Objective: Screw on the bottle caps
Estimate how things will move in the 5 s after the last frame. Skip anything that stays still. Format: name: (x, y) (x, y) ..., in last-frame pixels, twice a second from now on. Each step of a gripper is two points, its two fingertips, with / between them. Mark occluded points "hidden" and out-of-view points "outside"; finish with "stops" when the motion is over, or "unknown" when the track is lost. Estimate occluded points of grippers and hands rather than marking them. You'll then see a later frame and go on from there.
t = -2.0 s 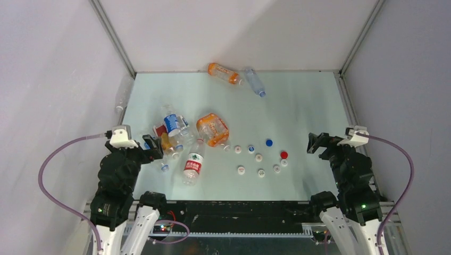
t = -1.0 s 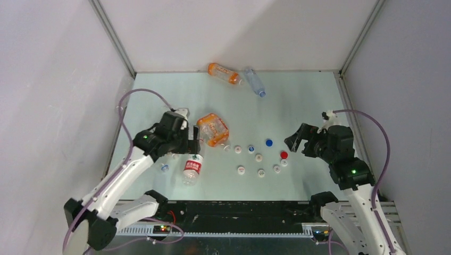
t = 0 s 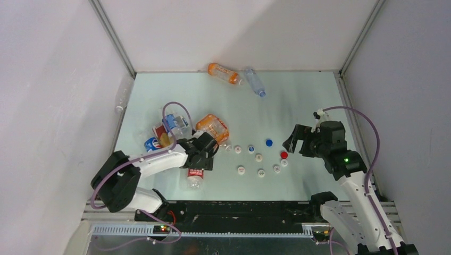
clear bottle with red label: (197, 166) (190, 154) (183, 142) (181, 139) (185, 138) (202, 139) (217, 144) (223, 150) (226, 155) (226, 158) (225, 161)
red bottle cap: (284, 155) (284, 155) (284, 155) (284, 155) (283, 154) (280, 152) hidden (258, 147) (254, 150) (251, 153) (250, 156)
robot's left gripper: (188, 166)/(207, 167) (191, 165)/(204, 165) (189, 146)/(199, 147) (175, 137)/(187, 142) (180, 136)/(193, 144) (201, 135)/(210, 145) (216, 138)/(221, 149) (222, 145)/(226, 156) (223, 151)/(226, 161) (224, 154)/(226, 164) (225, 158)/(227, 168)
robot's right gripper: (284, 144)/(303, 147) (284, 144)/(303, 149) (283, 151)/(301, 154) (281, 154)/(293, 155) (281, 154)/(288, 155) (276, 147)/(282, 147) (264, 144)/(268, 140) (256, 150)/(260, 144) (252, 154)/(254, 147) (249, 157)/(250, 150) (248, 160)/(249, 153)

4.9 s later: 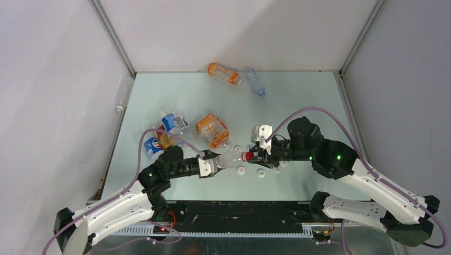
clear bottle with red label: (225, 161) (226, 166) (226, 164) (227, 162) (228, 162) (229, 162) (230, 160) (230, 158) (231, 158) (232, 157) (232, 153)
red bottle cap: (250, 156) (250, 161) (250, 158) (253, 156) (254, 156) (253, 156) (254, 154) (255, 152) (255, 152) (254, 152) (253, 147)
robot's left gripper: (225, 157)/(227, 167) (228, 163)/(228, 172) (227, 163)/(228, 171) (229, 160)/(230, 169) (231, 160)/(231, 168) (231, 160)/(231, 168) (231, 160)/(232, 167) (233, 158)/(233, 165) (234, 154)/(234, 161) (233, 155)/(233, 162) (233, 151)/(233, 157)
robot's right gripper: (248, 159)/(249, 152) (249, 165)/(249, 157) (249, 161)/(249, 154) (251, 159)/(252, 152) (252, 159)/(252, 152) (251, 160)/(251, 153) (252, 158)/(253, 151) (254, 155)/(255, 148) (255, 151)/(257, 144) (254, 154)/(254, 148) (252, 150)/(254, 145)

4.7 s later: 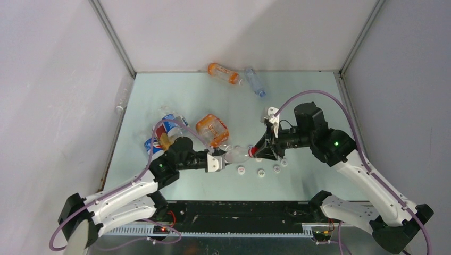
clear bottle with red label: (232, 156) (232, 151) (233, 145) (235, 144) (237, 145) (238, 146) (237, 145) (237, 148) (239, 155) stops
red bottle cap: (254, 151) (253, 143) (252, 135) (253, 132) (255, 133) (256, 134) (255, 132) (256, 138) (259, 148) (260, 151) (261, 152)
robot's left gripper: (233, 155)/(233, 162) (233, 144)/(234, 151) (232, 140)/(235, 146) (233, 137)/(236, 143) (232, 136)/(235, 141) (240, 139)/(243, 144) (235, 142)/(238, 148) (237, 151)/(238, 157) (239, 157)/(239, 164) stops
robot's right gripper: (253, 154)/(254, 148) (251, 142)/(254, 138) (250, 133)/(254, 131) (251, 129)/(256, 131) (251, 129)/(256, 131) (248, 130)/(261, 134) (264, 128)/(275, 122) (264, 146)/(269, 130) (262, 156)/(262, 140) (259, 158)/(259, 145) (260, 159)/(259, 146)

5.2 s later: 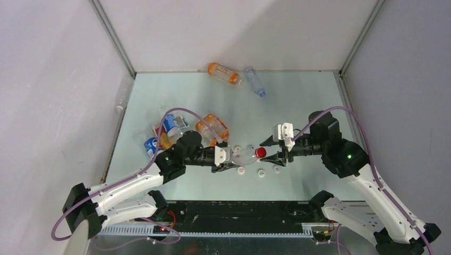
clear bottle with red label: (240, 157) (240, 158) (238, 154) (236, 148) (239, 153) (242, 160) (242, 161) (241, 160) (240, 151) (238, 149) (244, 158)
red bottle cap: (261, 152) (261, 153) (259, 148) (256, 142) (258, 148) (261, 157) (261, 160) (260, 158) (259, 148) (258, 145) (264, 157)
robot's left gripper: (240, 158)/(240, 165) (240, 159)/(240, 166) (239, 156)/(239, 162) (234, 145)/(236, 151) (235, 150)/(236, 157) (239, 160)/(239, 167) (239, 162)/(239, 169) (238, 160)/(237, 166) (233, 145)/(235, 151) (234, 144)/(236, 150) (242, 158)/(242, 165)
robot's right gripper: (260, 159)/(260, 146) (260, 158)/(260, 147) (257, 152)/(258, 145) (253, 141)/(258, 139) (264, 152)/(269, 138) (265, 167)/(265, 152) (262, 165)/(262, 154) (259, 162)/(260, 153) (256, 146)/(262, 144) (270, 159)/(273, 146) (268, 165)/(268, 151)

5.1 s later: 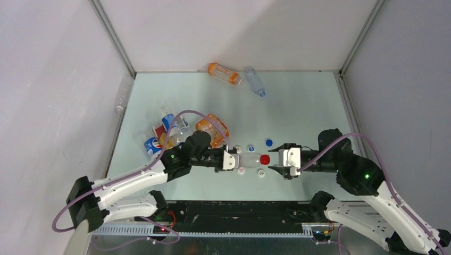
clear bottle with red label: (245, 160) (246, 160) (244, 154) (244, 141) (245, 140) (259, 132) (290, 110) (300, 108) stops
red bottle cap: (265, 159) (265, 160) (261, 152) (257, 126) (259, 124) (270, 114) (295, 93) hidden hidden hidden (305, 94)
robot's left gripper: (242, 159)/(242, 165) (244, 160)/(243, 166) (241, 151)/(243, 157) (245, 138)/(248, 143) (250, 138)/(254, 143) (241, 130)/(256, 146) (190, 115)/(211, 118) (176, 128)/(198, 132) (173, 131)/(194, 136) stops
robot's right gripper: (268, 166)/(267, 151) (264, 165)/(264, 156) (259, 150)/(263, 147) (260, 143)/(274, 128) (249, 128)/(262, 118) (258, 117)/(264, 113) (293, 93)/(301, 92) (302, 92)/(309, 92) (300, 94)/(308, 94) (297, 96)/(310, 95) (298, 96)/(317, 95)

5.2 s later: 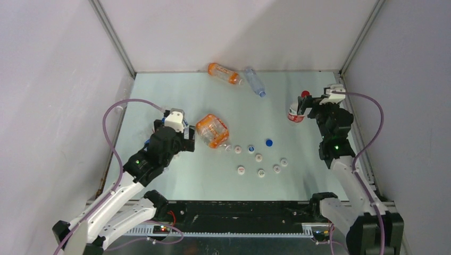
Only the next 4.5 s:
clear bottle with blue label: hidden (171, 125) (171, 127) (172, 129) (174, 128) (185, 130) (197, 132) stops
robot's left gripper: (171, 131)/(193, 135) (170, 132)/(191, 135) (155, 130)/(175, 124) (159, 123)/(174, 116) (165, 125)/(174, 120) (178, 124)/(184, 117) (191, 128)/(196, 121) stops
robot's right gripper: (300, 96)/(321, 95) (256, 128)/(275, 118) (244, 151)/(261, 137) (241, 151)/(258, 137) (235, 150)/(251, 136) (214, 160)/(226, 141) (207, 157)/(218, 139) (208, 152)/(215, 140) (210, 150)/(213, 144) (209, 152)/(215, 141)

